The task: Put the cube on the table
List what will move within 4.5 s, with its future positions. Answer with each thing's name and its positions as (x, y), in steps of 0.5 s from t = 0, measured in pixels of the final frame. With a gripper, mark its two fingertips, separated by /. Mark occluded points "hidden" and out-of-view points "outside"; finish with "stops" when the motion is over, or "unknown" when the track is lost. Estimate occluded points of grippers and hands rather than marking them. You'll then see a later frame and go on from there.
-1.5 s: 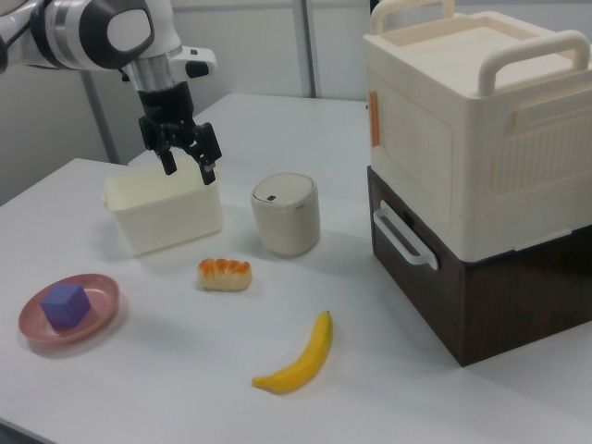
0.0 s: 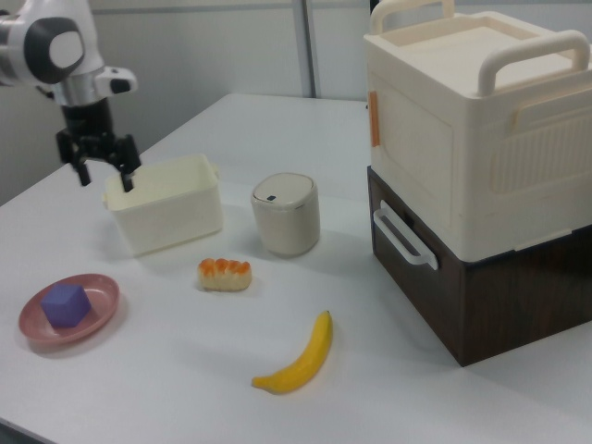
purple cube: (66, 305) (66, 305) (66, 305) (68, 299) (71, 292) (120, 295) (186, 301) (253, 307) (267, 308) (267, 308)
gripper: (130, 192)/(91, 186) (83, 257)/(41, 255) (80, 295)/(40, 292) (74, 308)/(45, 305) (71, 302)/(50, 300) (122, 283)/(101, 280) (224, 300)/(199, 296) (249, 266)/(211, 262) (250, 205)/(215, 200) (229, 186)/(193, 178)

